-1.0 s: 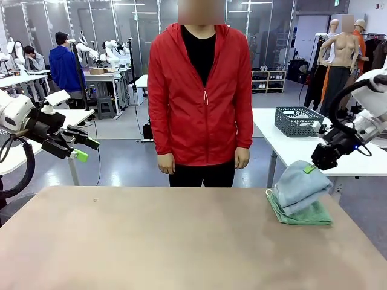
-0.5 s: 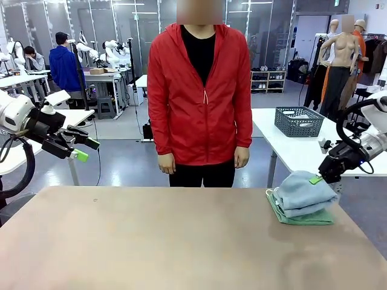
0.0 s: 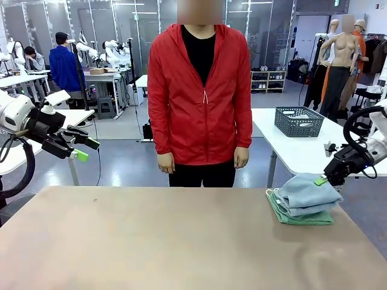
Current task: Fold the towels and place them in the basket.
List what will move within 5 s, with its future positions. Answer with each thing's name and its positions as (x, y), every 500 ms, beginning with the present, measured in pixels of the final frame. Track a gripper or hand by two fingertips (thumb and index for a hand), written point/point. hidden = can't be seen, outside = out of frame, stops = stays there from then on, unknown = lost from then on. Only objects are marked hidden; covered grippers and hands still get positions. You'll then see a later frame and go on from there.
light blue towel: (308, 195) (308, 196) (310, 200) (313, 206) (313, 206) (313, 206) (313, 206) (313, 206) (308, 203) (302, 199) (296, 196)
hand on the left: (174, 170)/(171, 173) (174, 170)/(171, 173) (174, 170)/(171, 173) (175, 171)/(172, 174) (175, 171)/(171, 174) (172, 173)/(169, 176) (168, 175)/(165, 179) (164, 178)/(161, 182) (168, 177)/(165, 181) (175, 175)/(172, 178) (181, 173)/(178, 176)
hand on the right: (235, 166)/(237, 169) (235, 166)/(238, 169) (235, 167)/(238, 170) (236, 167)/(238, 170) (236, 168)/(239, 170) (235, 169)/(238, 171) (234, 171)/(237, 173) (233, 173)/(237, 175) (250, 178)/(258, 180) (272, 184)/(285, 185) (294, 190)/(312, 190)
robot's right gripper: (318, 189)/(316, 183) (319, 189)/(314, 178) (332, 182)/(315, 173) (331, 172)/(309, 166) (337, 132)/(310, 126) (344, 133)/(312, 132) stops

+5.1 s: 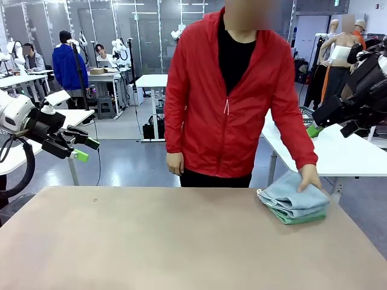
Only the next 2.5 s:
light blue towel: (294, 195) (295, 151) (296, 106) (298, 114) (299, 118) (299, 118)
green towel: (294, 209) (294, 163) (295, 117) (298, 123) (298, 126) (298, 126)
hand on the left: (183, 172)/(180, 175) (202, 175)/(203, 177) (221, 177)/(227, 180) (238, 166)/(244, 168) (238, 166)/(245, 168) (248, 167)/(255, 168)
hand on the right: (299, 192)/(317, 192) (295, 145)/(303, 149) (292, 99)/(288, 107) (294, 110)/(294, 112) (293, 107)/(298, 102) outside

